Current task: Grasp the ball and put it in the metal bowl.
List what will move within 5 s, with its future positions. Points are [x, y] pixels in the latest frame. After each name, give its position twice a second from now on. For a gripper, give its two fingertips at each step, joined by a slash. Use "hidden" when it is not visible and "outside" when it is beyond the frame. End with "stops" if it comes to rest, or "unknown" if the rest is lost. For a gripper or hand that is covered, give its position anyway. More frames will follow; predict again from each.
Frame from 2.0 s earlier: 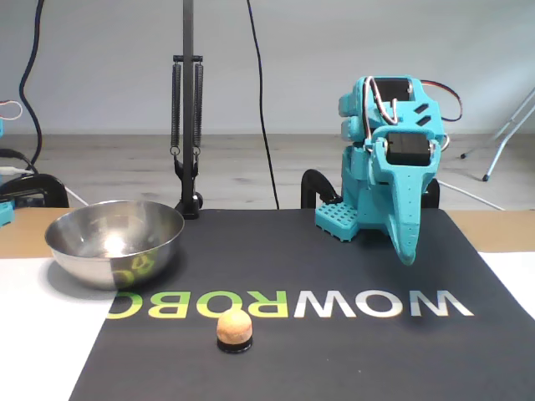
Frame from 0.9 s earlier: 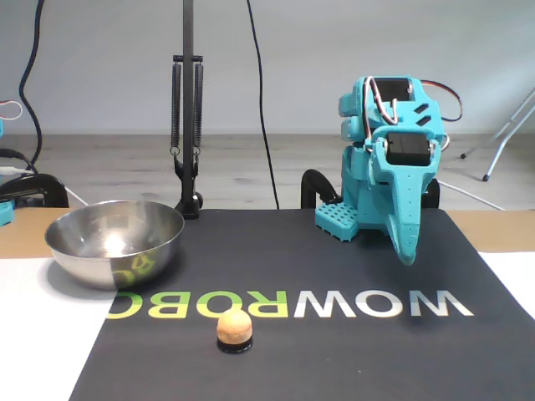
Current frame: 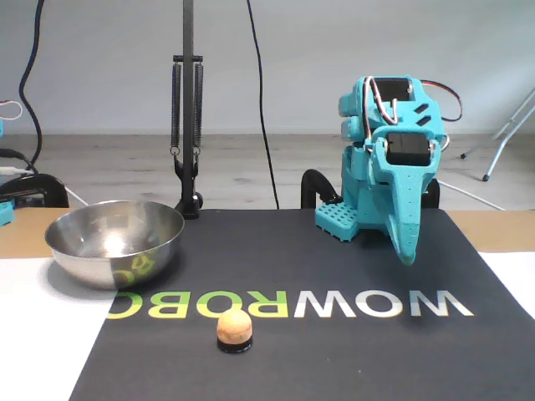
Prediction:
gripper: [406, 262]/[406, 262] [406, 262]/[406, 262] [406, 262]/[406, 262] [406, 262]/[406, 262] [407, 262]/[407, 262] [407, 262]/[407, 262] [407, 261]/[407, 261] [404, 230]/[404, 230] [410, 187]/[410, 187] [415, 195]/[415, 195] [416, 243]/[416, 243]

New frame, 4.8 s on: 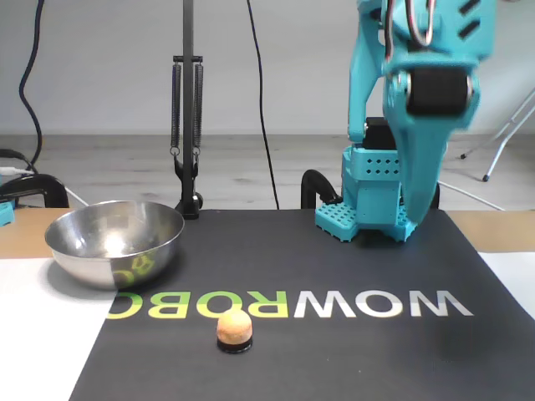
gripper: [416, 224]/[416, 224] [414, 265]/[414, 265] [404, 274]/[404, 274] [403, 274]/[403, 274] [374, 261]/[374, 261] [343, 251]/[343, 251] [303, 258]/[303, 258] [268, 259]/[268, 259] [236, 262]/[236, 262] [238, 280]/[238, 280] [229, 289]/[229, 289]

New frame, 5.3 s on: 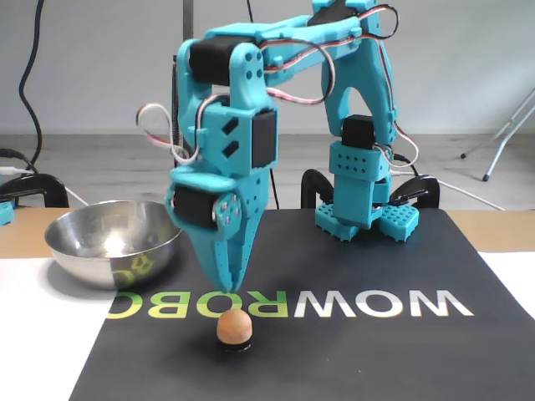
gripper: [231, 294]/[231, 294] [227, 302]/[227, 302] [234, 305]/[234, 305] [232, 304]/[231, 305] [234, 309]/[219, 321] [234, 309]/[219, 321] [234, 310]/[216, 323] [240, 311]/[214, 333] [245, 313]/[222, 336] [244, 313]/[220, 335] [243, 311]/[205, 348]

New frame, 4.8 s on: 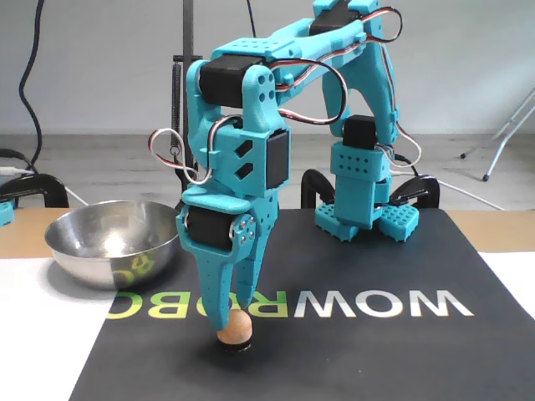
orange ball with black base: [235, 330] [235, 330] [237, 328] [234, 330] [233, 330] [234, 324] [235, 295] [235, 267] [234, 236] [223, 222] [203, 212]
gripper: [243, 312]/[207, 347] [249, 313]/[212, 351] [252, 326]/[216, 367] [255, 333]/[220, 376] [253, 332]/[217, 375] [253, 333]/[223, 369] [252, 330]/[222, 365] [250, 288]/[217, 315] [253, 246]/[220, 268] [245, 233]/[211, 252] [219, 225]/[178, 241]

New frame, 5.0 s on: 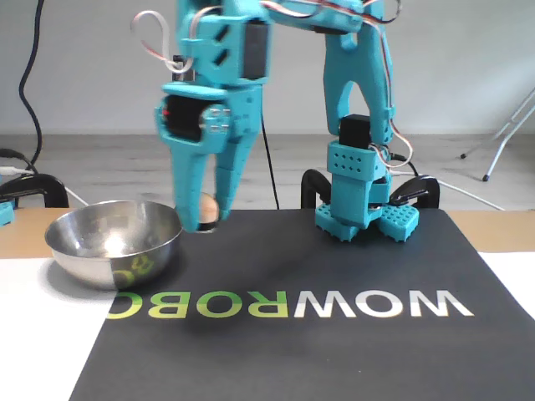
orange ball with black base: [203, 212] [186, 205] [167, 194] [150, 184] [135, 185] [123, 197] [118, 211] stops
gripper: [219, 225]/[178, 241] [202, 218]/[157, 231] [182, 208]/[134, 218] [162, 198]/[113, 203] [146, 198]/[95, 200] [134, 210]/[83, 212] [130, 226]/[79, 229] [130, 226]/[79, 229] [130, 226]/[75, 230] stops

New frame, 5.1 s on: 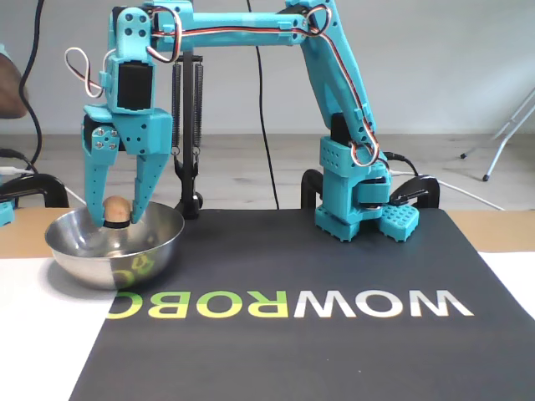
orange ball with black base: [117, 212] [117, 212] [117, 212] [118, 261] stops
gripper: [130, 226]/[74, 230] [130, 226]/[74, 230] [130, 226]/[74, 230] [130, 223]/[58, 228] [130, 223]/[57, 228] [129, 224]/[113, 225] [129, 222]/[129, 222] [153, 229]/[153, 229] [199, 223]/[199, 223] [252, 227]/[252, 227] [352, 217]/[352, 217]

